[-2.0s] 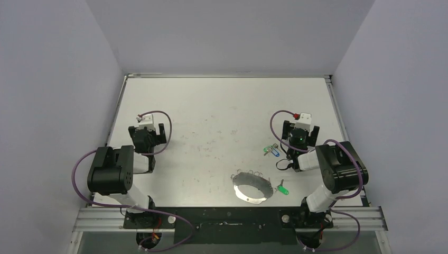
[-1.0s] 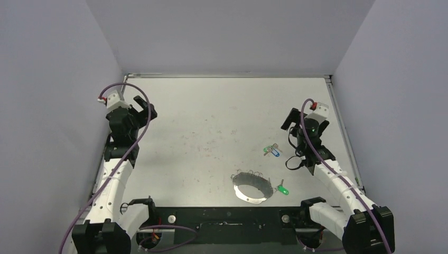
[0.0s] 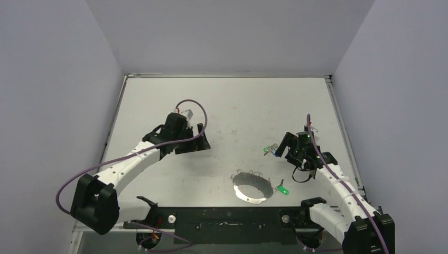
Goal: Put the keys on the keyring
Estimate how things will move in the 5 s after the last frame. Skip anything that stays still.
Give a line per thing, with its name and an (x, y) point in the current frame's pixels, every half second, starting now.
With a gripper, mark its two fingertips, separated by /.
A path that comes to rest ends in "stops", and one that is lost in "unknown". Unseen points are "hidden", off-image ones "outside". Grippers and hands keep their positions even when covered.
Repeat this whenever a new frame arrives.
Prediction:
large metal keyring plate: (252, 187) (252, 187) (252, 187) (252, 187) (236, 184) stops
key with green tag: (282, 188) (282, 188) (282, 188) (279, 187) hidden hidden (259, 175) stops
robot's left gripper: (190, 150)/(209, 147) (170, 153)/(191, 151) (164, 157)/(184, 151) (194, 167)/(212, 166) (202, 175)/(217, 172) (211, 176)/(221, 173) (217, 173)/(225, 172) (205, 176)/(215, 175) (207, 179)/(215, 178) (205, 180)/(212, 179) (206, 177)/(214, 174)
robot's right gripper: (277, 152)/(296, 162) (274, 171)/(293, 181) (272, 188)/(292, 197) (261, 183)/(279, 190) (241, 179)/(259, 181) (245, 180)/(261, 182) (244, 181)/(256, 183) (250, 176)/(264, 176) (251, 179)/(262, 179) (243, 175)/(254, 172) (231, 174)/(241, 171)

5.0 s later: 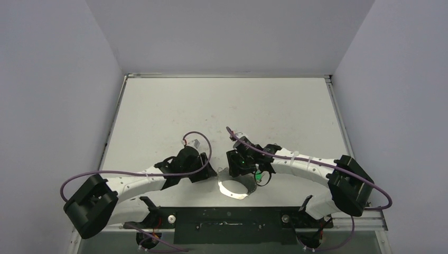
large metal keyring plate: (236, 184) (236, 184) (233, 183) (223, 172) (207, 156) (219, 163) (221, 169) (221, 170) stops
key with green tag: (259, 176) (259, 176) (259, 175) (242, 173) (213, 169) (228, 176) (229, 178) (228, 178) (228, 178) hidden hidden
key with red tag: hidden hidden (253, 179) (239, 174) (214, 167) (226, 182) (228, 186) stops
robot's left gripper: (207, 177)/(215, 174) (216, 173)/(218, 173) (213, 174)/(214, 174) (208, 165)/(209, 165) (206, 148)/(208, 148) (214, 152)/(215, 153) (220, 161)/(220, 162) (222, 166)/(222, 167) (223, 166)/(223, 167) (223, 166)/(223, 167) (219, 160)/(220, 165)
robot's right gripper: (231, 174)/(241, 171) (230, 174)/(241, 171) (230, 174)/(241, 171) (234, 168)/(247, 162) (239, 158)/(254, 150) (233, 166)/(242, 151) (229, 166)/(231, 158) (225, 174)/(225, 166) (224, 169)/(225, 163) (222, 168)/(222, 166) (222, 165)/(222, 163)

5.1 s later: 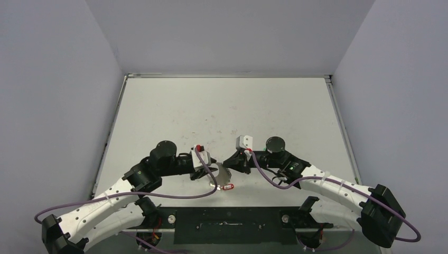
robot's right gripper: (223, 165)/(223, 163) (222, 166)/(223, 164) (223, 167)/(223, 165) (223, 168)/(223, 166) (224, 172)/(224, 164) (226, 167)/(227, 154) (223, 169)/(222, 161) (221, 167)/(221, 162) (219, 164)/(219, 162) stops

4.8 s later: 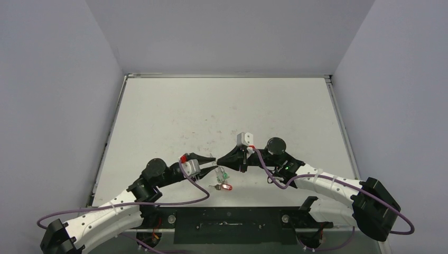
robot's right gripper: (217, 163)/(217, 161) (217, 161)/(217, 159) (222, 166)/(222, 152) (222, 167)/(221, 159) (218, 170)/(217, 164) (216, 169)/(215, 165) (215, 167)/(215, 165) (216, 165)/(216, 163) (215, 161)/(215, 159) stops

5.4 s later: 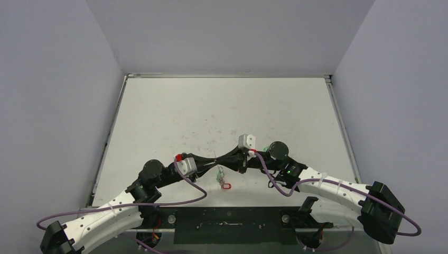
key with blue tag: hidden hidden hidden (273, 152) (273, 152) (273, 152) (273, 152) (273, 152) (273, 152) (270, 152) (263, 146)
robot's right gripper: (215, 161)/(216, 159) (215, 161)/(216, 159) (214, 175)/(215, 149) (222, 136)/(234, 119) (251, 133)/(271, 134) (268, 140)/(281, 143) (270, 144)/(277, 145) (271, 143)/(276, 144) (271, 145)/(274, 146) (270, 147)/(272, 147) (262, 143)/(263, 143)

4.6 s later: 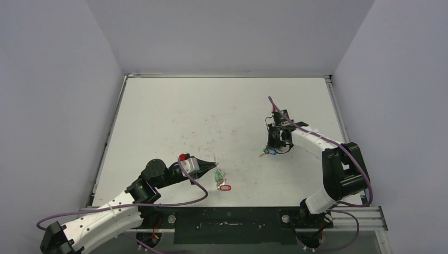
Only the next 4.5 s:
key with blue tag: (270, 152) (260, 144) (260, 136) (244, 148) (236, 157) (228, 165) (224, 167) stops
robot's right gripper: (268, 147)/(270, 147) (261, 139)/(262, 139) (261, 129)/(262, 129) (243, 143)/(244, 142) (235, 153)/(236, 152) (226, 163)/(227, 162) (223, 164)/(223, 162) (220, 162)/(220, 160) stops

